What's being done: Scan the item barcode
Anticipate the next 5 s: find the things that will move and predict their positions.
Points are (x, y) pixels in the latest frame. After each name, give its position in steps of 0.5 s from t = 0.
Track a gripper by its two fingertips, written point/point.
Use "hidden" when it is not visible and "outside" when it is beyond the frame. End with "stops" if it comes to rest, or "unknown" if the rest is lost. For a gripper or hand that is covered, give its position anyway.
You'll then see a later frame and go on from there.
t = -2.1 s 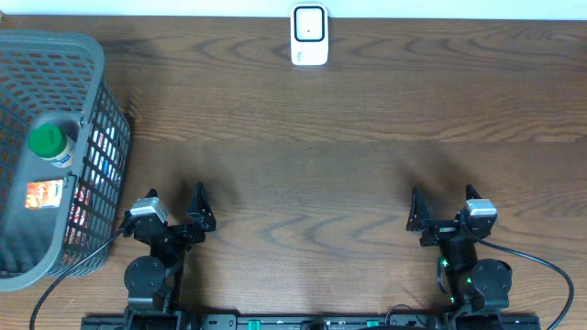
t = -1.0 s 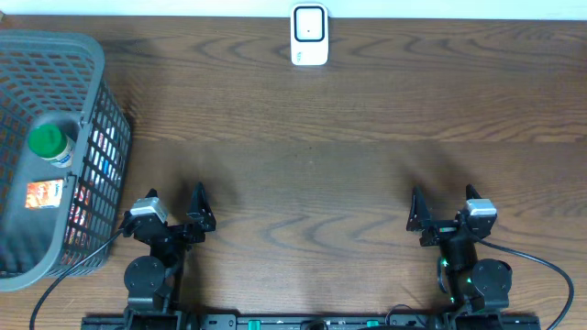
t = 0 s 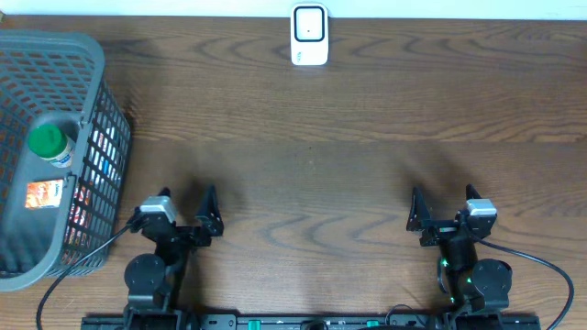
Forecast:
robot's left gripper: (169, 190)/(211, 189) (164, 171)/(213, 176) (128, 146)/(189, 151) (40, 126)/(110, 105) outside (9, 168)/(30, 123) (21, 166)/(41, 125) (35, 165)/(54, 127) (36, 162)/(54, 124) (41, 158)/(58, 119) (33, 152)/(51, 111)

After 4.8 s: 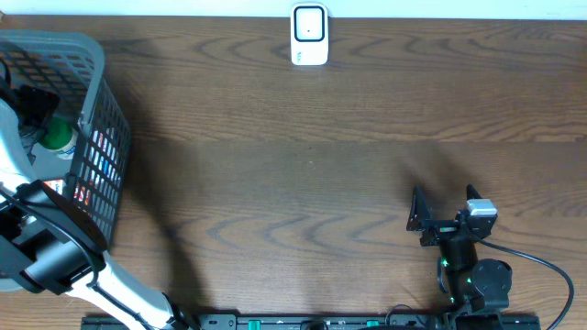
white jar with green lid: (59, 138) (59, 138) (59, 138) (59, 138) (59, 137) (56, 118) (89, 96) (119, 81) hidden hidden hidden
robot's left gripper: (33, 153)/(51, 112) (33, 151)/(51, 110) (45, 157)/(62, 119) (58, 158)/(75, 122) (65, 148)/(78, 124) (56, 142)/(71, 117) outside/(15, 72) (166, 103)/(196, 84) (247, 153)/(277, 139) (285, 194)/(302, 172) (298, 192)/(314, 160)

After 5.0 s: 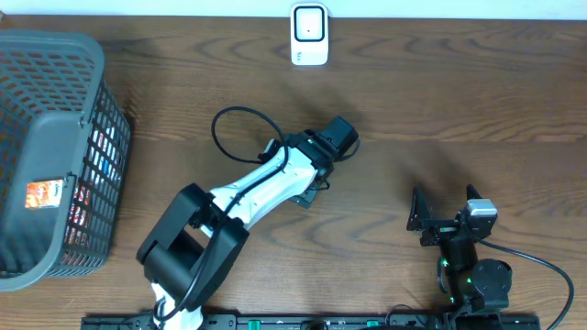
robot's left gripper: (298, 192)/(314, 160) (295, 163)/(334, 133) (97, 109)/(146, 75) (2, 184)/(17, 128) (29, 198)/(39, 153) (49, 210)/(60, 172) (51, 206)/(59, 173) (55, 209)/(62, 187) outside (37, 223)/(44, 176) (58, 224)/(65, 183)

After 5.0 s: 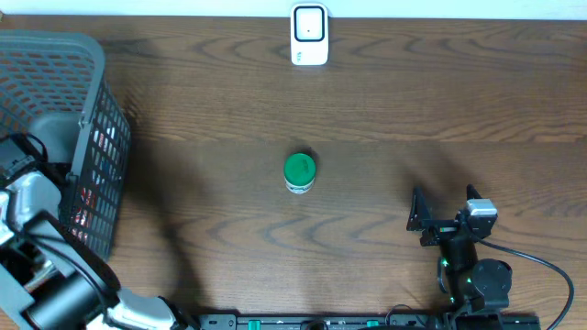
robot's left gripper: (58, 224)/(65, 183) (60, 212)/(63, 193) (16, 177)/(18, 158) (119, 133)/(128, 115) (231, 169)/(250, 160) (256, 189)/(271, 156) (236, 168)/(254, 127) (63, 155)/(90, 106) outside outside (10, 200)/(54, 168)

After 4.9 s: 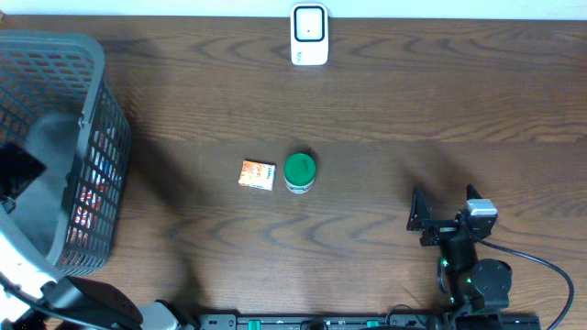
red candy bar: (84, 210) (84, 210) (84, 210) (84, 210) (81, 205) (62, 187) (56, 134) (118, 91) (276, 142) (335, 162) (344, 181)
robot's left gripper: outside/(37, 171) (21, 197)/(66, 174) (47, 219)/(88, 197) (70, 235)/(107, 213) (84, 223)/(91, 219) (60, 203)/(68, 198) (34, 113)/(39, 107) (142, 91)/(149, 91) (281, 143)/(289, 148) (340, 160)/(348, 164) (348, 173)/(376, 189)

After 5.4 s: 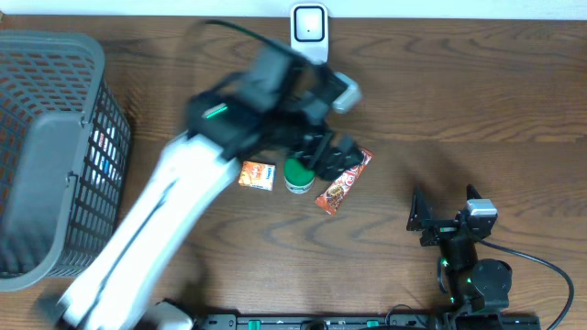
white and blue box: (103, 159) (103, 159) (103, 159) (103, 159) (103, 159) (103, 159) (101, 159) (100, 159) (94, 165) (70, 172) (69, 172)
robot's left gripper: (323, 125)/(358, 157) (21, 119)/(81, 85) outside/(20, 99) (37, 168)/(68, 133) (62, 170)/(97, 152) (60, 159)/(98, 148) (69, 146)/(107, 138) (85, 154)/(121, 146) (80, 161)/(112, 151) (63, 182)/(91, 168) (55, 185)/(92, 169)

